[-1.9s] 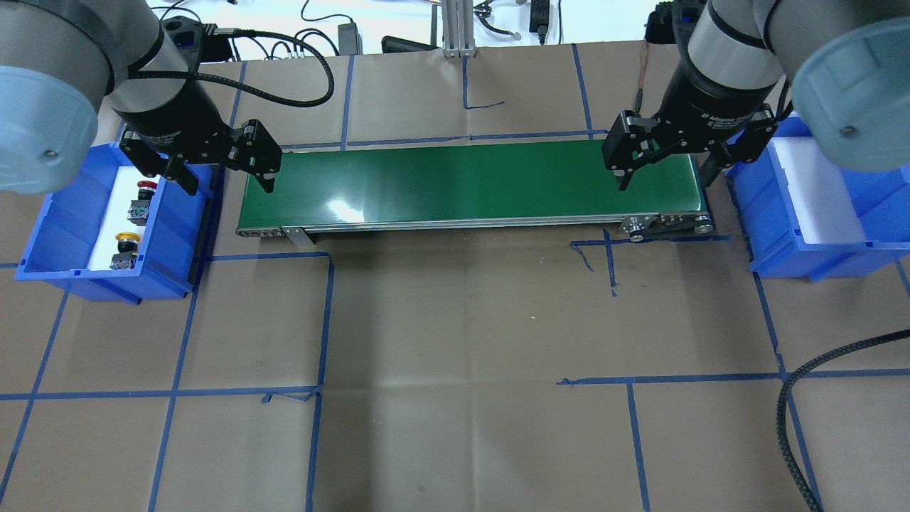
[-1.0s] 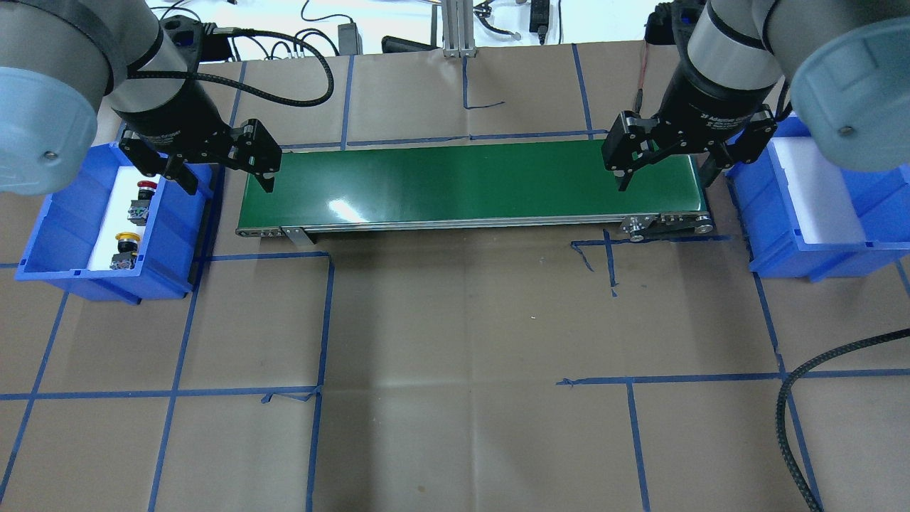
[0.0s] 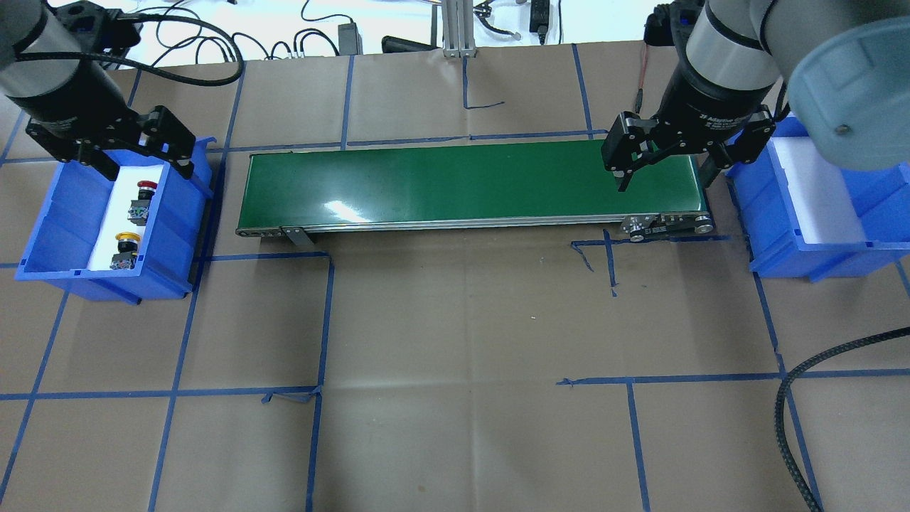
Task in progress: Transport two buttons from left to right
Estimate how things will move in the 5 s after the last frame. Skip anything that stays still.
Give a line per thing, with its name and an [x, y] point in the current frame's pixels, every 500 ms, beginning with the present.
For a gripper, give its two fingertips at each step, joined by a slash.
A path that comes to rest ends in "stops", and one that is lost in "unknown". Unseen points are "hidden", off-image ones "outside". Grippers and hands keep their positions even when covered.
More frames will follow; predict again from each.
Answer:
yellow-capped push button: [125, 250] [125, 250] [125, 250] [125, 250] [125, 250] [125, 250] [125, 250] [124, 250] [106, 245] [75, 223] [113, 178]
robot's left gripper: [120, 175]/[189, 173] [45, 183]/[112, 181] [13, 191]/[77, 189] [33, 198]/[89, 196] [67, 221]/[119, 218] [91, 246]/[141, 243] [109, 258]/[157, 255] [114, 255]/[152, 253] [108, 246]/[130, 245] [59, 204]/[83, 203] [92, 157]/[116, 156]

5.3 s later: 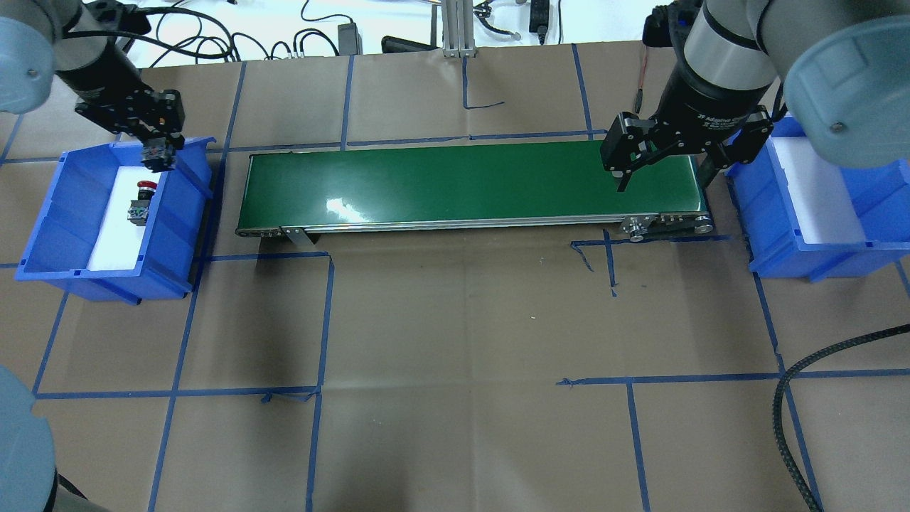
yellow-capped push button: [158, 149] [239, 169] [299, 184] [309, 187] [321, 187] [333, 185] [344, 183] [356, 182] [369, 182] [382, 182] [393, 181]
robot's left gripper: [155, 146]/[179, 145] [262, 163]/[285, 163] [292, 182]/[313, 182] [277, 167]/[316, 166] [245, 135]/[300, 133] [203, 123]/[260, 120] [118, 134]/[173, 135] [79, 162]/[129, 164] [91, 177]/[139, 179] [110, 194]/[156, 195] [123, 200]/[165, 200]

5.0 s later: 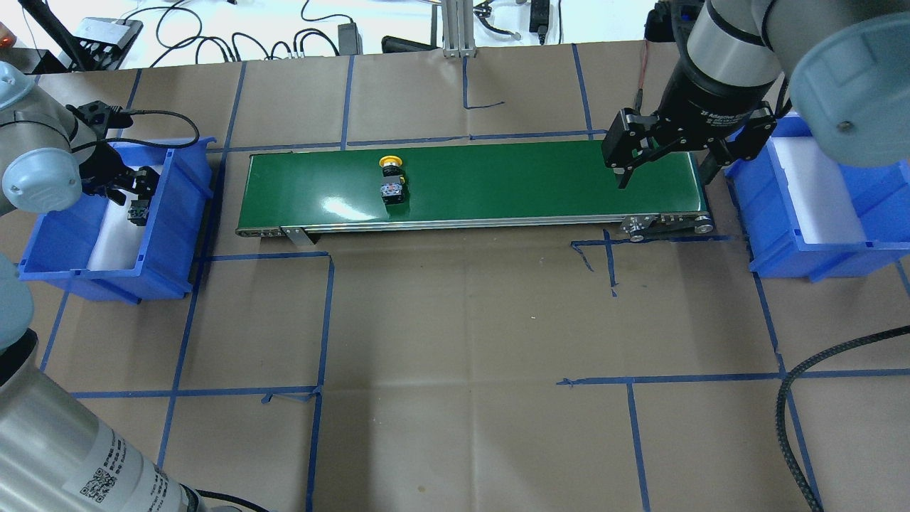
yellow-capped push button: [392, 181] [401, 181] [415, 179] [428, 179] [442, 178] [455, 178] [466, 177] [479, 176] [493, 175] [506, 175] [518, 174]
red-capped push button: [142, 202] [137, 202] [111, 180] [82, 157] [183, 156] [267, 172] [285, 181] [285, 181] [290, 184] [302, 184] [315, 183]
robot's left gripper: [123, 200]/[165, 200] [131, 195]/[149, 195] [94, 163]/[112, 163] [83, 147]/[102, 147] [190, 153]/[210, 150] [266, 171]/[285, 168] [280, 181]/[298, 177] [281, 178]/[298, 176] [278, 172]/[299, 169] [253, 156]/[303, 147] [231, 141]/[288, 134]
robot's right gripper: [622, 181]/[699, 179] [623, 181]/[699, 178] [623, 180]/[700, 177] [623, 180]/[700, 177] [623, 182]/[699, 179] [623, 182]/[699, 179] [622, 184]/[698, 181] [621, 174]/[696, 171] [619, 154]/[692, 151] [612, 126]/[684, 123] [605, 127]/[672, 124]

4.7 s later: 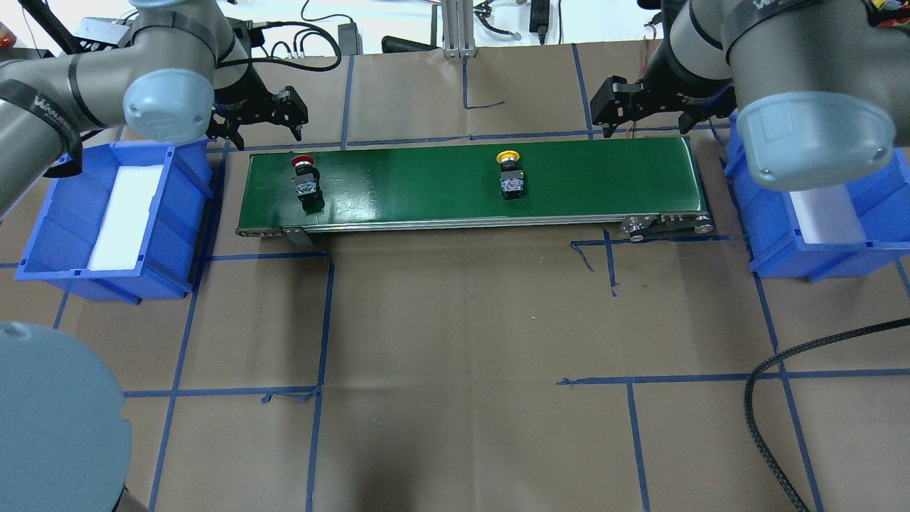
yellow-capped push button: [510, 175] [523, 174] [536, 173] [548, 173] [561, 172] [573, 172] [585, 172] [597, 172] [616, 157] [686, 119] [781, 94]
red-capped push button: [307, 183] [320, 183] [332, 183] [344, 183] [357, 182] [369, 182] [380, 181] [392, 181] [403, 180] [414, 178] [423, 177]
robot's left gripper: [245, 146]/[297, 137] [227, 145]/[287, 140] [218, 173]/[285, 175] [199, 190]/[268, 193] stops
robot's right gripper: [609, 128]/[679, 125] [601, 133]/[667, 130] [593, 149]/[655, 147] [587, 143]/[646, 141] [580, 150]/[634, 148] [574, 150]/[626, 149] [572, 163]/[622, 161] [576, 183]/[615, 182] [597, 172]/[619, 172] [661, 130]/[686, 132] [791, 102]/[818, 102]

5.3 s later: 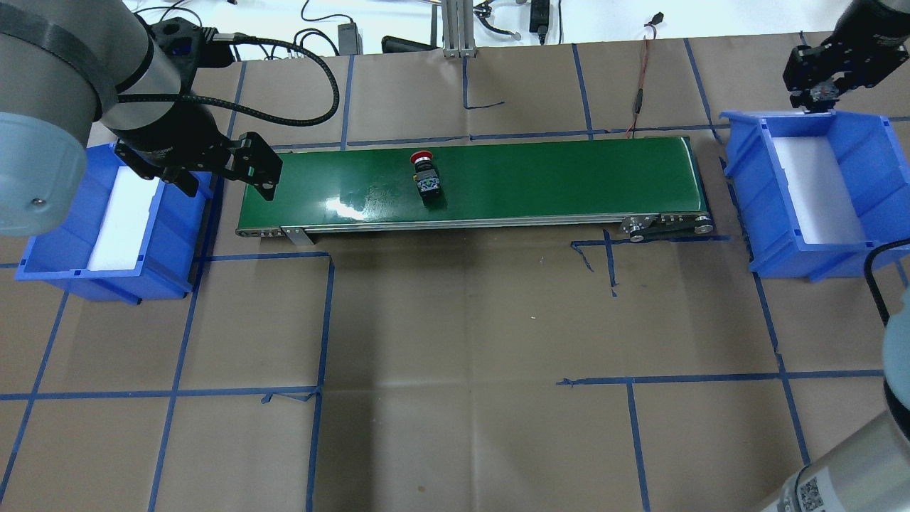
yellow-capped push button: [822, 90] [821, 152] [820, 213] [817, 216] [813, 218] stops
red-capped push button: [427, 176] [441, 175] [455, 174] [468, 173] [481, 173] [494, 172] [506, 171] [519, 171] [531, 170] [543, 170] [557, 169]
robot's right gripper: [824, 131]/[850, 129] [808, 184]/[831, 181] [802, 226]/[824, 224] [793, 230]/[828, 228] [799, 213]/[852, 210] [824, 149]/[888, 148] [746, 97]/[813, 100] [631, 97]/[700, 101] [608, 122]/[675, 125] [607, 137]/[673, 139] [602, 140]/[665, 142]

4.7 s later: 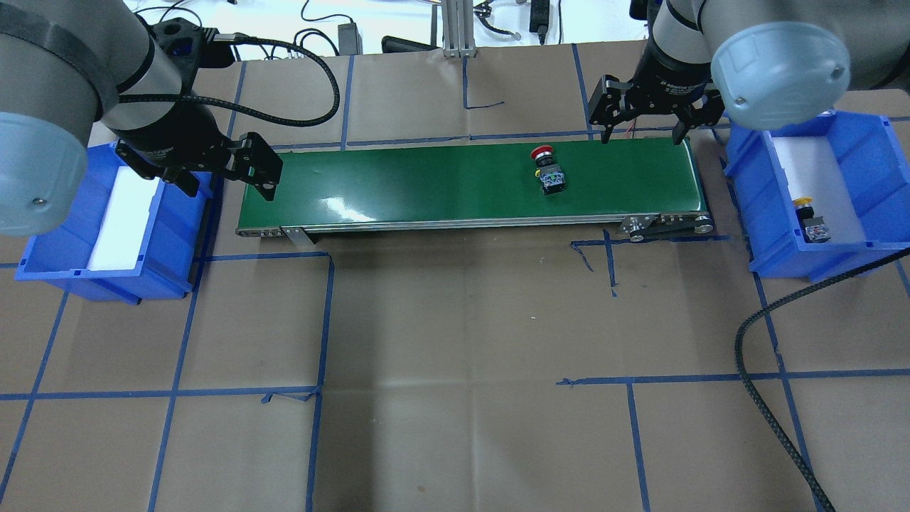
red-capped push button: [547, 169] [564, 169] [577, 168] [590, 168] [599, 168] [650, 143] [720, 128] [790, 126] [833, 129] [820, 142] [807, 154]
robot's right gripper: [607, 138]/[673, 140] [598, 130]/[659, 131] [592, 132]/[649, 134] [582, 154]/[634, 156] [581, 173]/[626, 174] [621, 156]/[647, 157] [755, 108]/[784, 108] [836, 110]/[865, 109] [812, 144]/[838, 143] [794, 164]/[819, 163] [791, 162]/[820, 161]

